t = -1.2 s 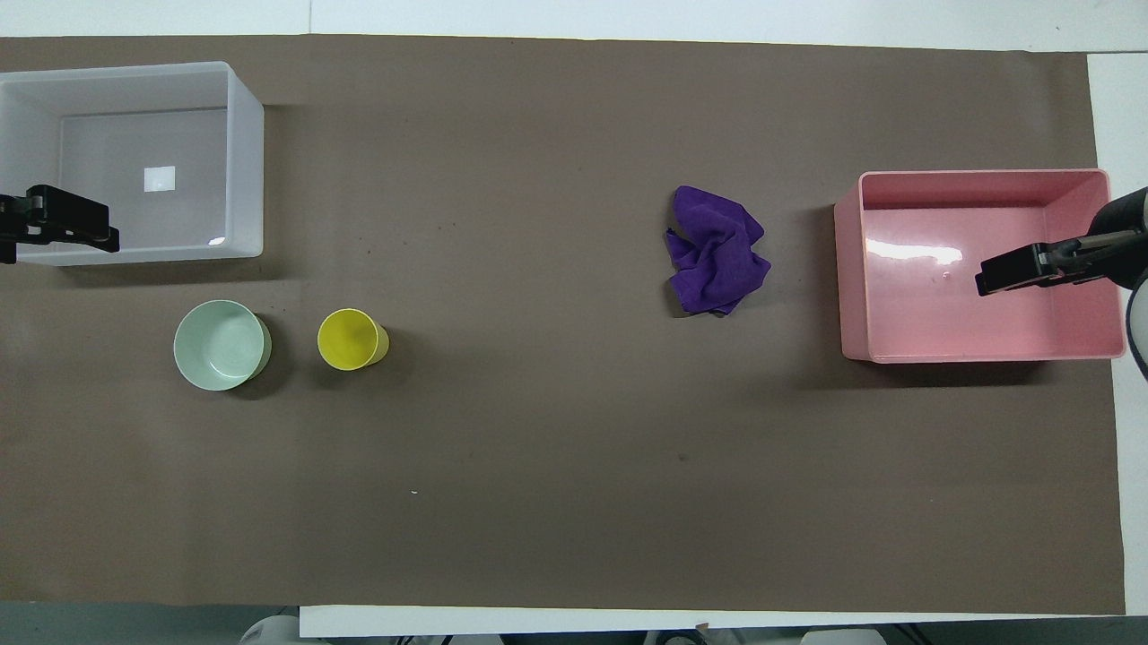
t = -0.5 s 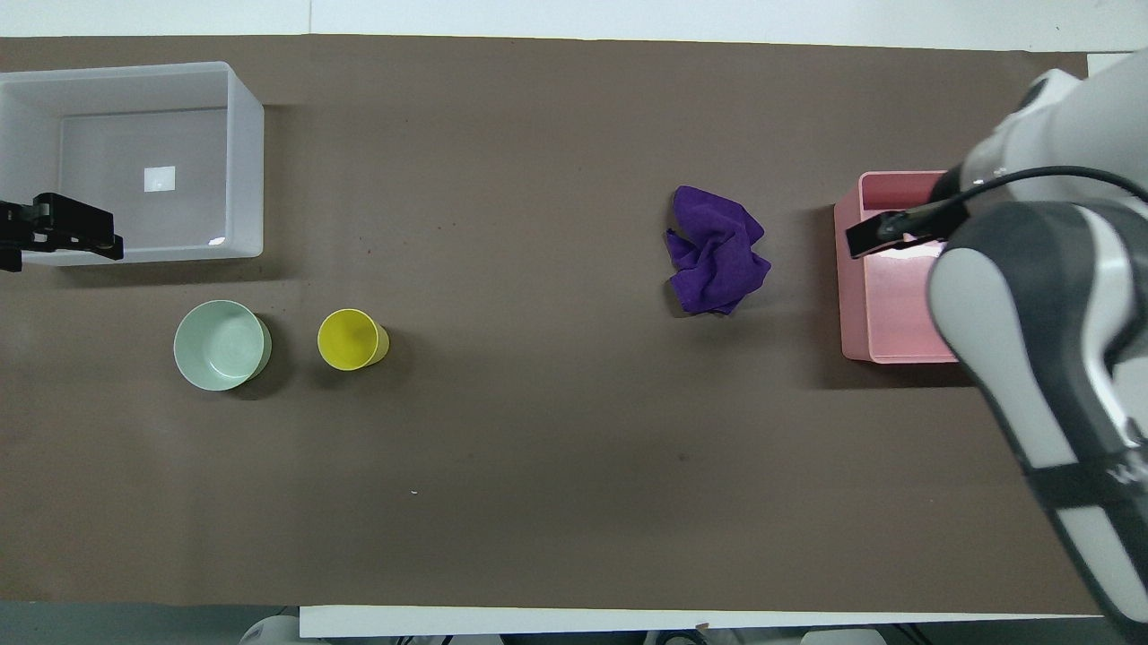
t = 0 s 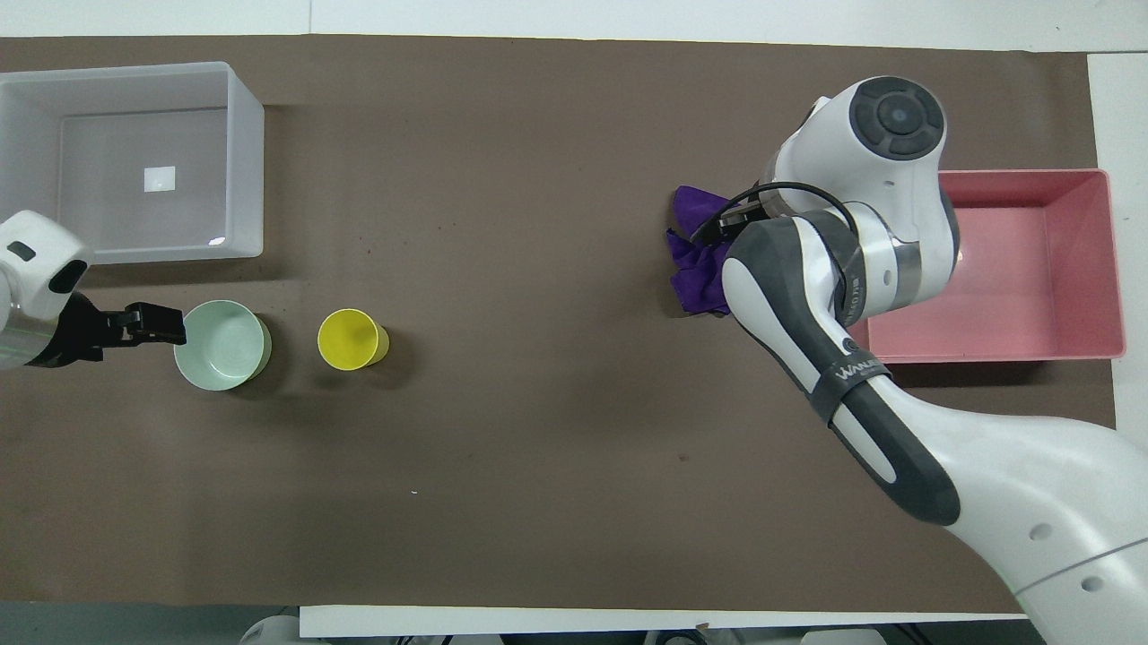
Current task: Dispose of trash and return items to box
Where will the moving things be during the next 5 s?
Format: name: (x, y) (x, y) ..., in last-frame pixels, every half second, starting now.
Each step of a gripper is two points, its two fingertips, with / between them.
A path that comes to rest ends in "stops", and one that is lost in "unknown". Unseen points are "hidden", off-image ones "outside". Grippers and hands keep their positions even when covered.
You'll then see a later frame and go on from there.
purple cloth: (717, 251) (719, 250) (749, 238) (852, 219) (956, 243) (944, 265) (915, 281) stops
mint green bowl: (222, 344) (222, 344) (224, 344) (224, 343) (155, 258) (150, 193) (165, 149) (190, 170) stops
robot's left gripper: (175, 331)/(96, 347) (214, 349)/(146, 366) (222, 361)/(177, 374) (194, 354)/(190, 355) (113, 284)/(110, 285) (127, 183)/(124, 185) (144, 175)/(142, 176) (151, 168)/(109, 189) (213, 253)/(137, 276) (322, 358)/(256, 377) (339, 360)/(299, 373)
robot's right gripper: (783, 221)/(720, 238) (740, 235)/(710, 244) (744, 224)/(740, 225) (864, 201)/(860, 202) (988, 222)/(984, 222) (952, 267)/(944, 267) (979, 249)/(922, 254) (995, 246)/(916, 256) (1017, 285)/(927, 295) (1056, 317)/(959, 326) (1058, 319)/(961, 328)

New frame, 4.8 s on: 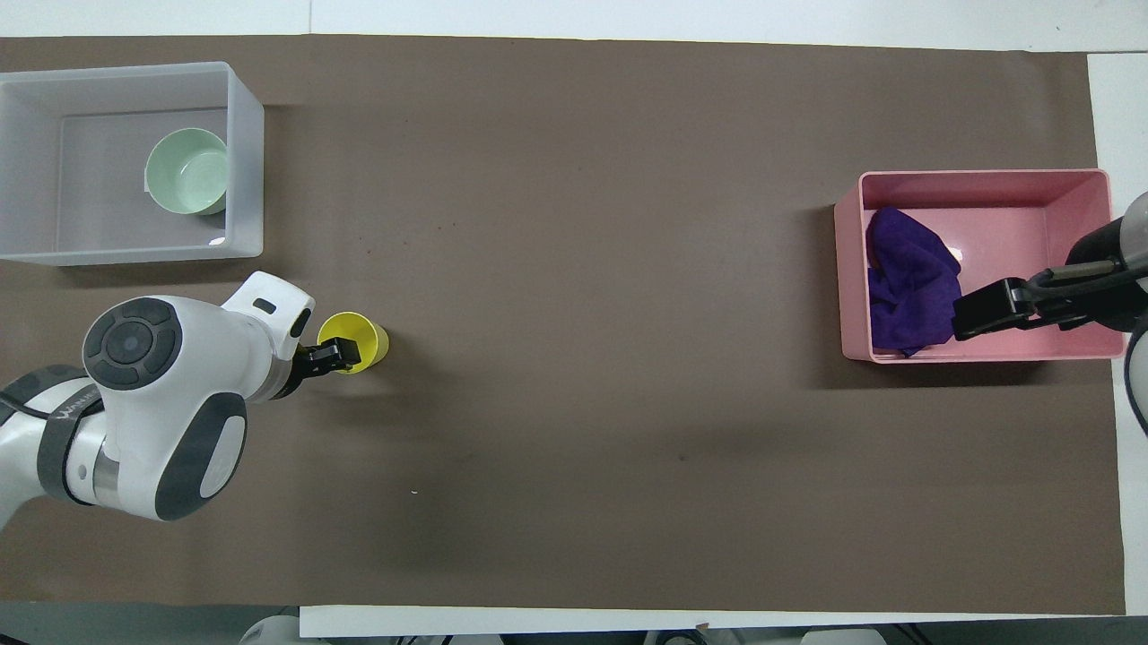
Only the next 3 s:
yellow cup: (353, 342) (351, 344) (318, 270) (171, 176) (184, 177) stops
robot's left gripper: (344, 359)/(284, 379) (326, 352)/(318, 355) (299, 288)/(296, 289) (129, 185)/(126, 188) (169, 188)/(153, 200) (149, 170)/(84, 212) (72, 237)/outside

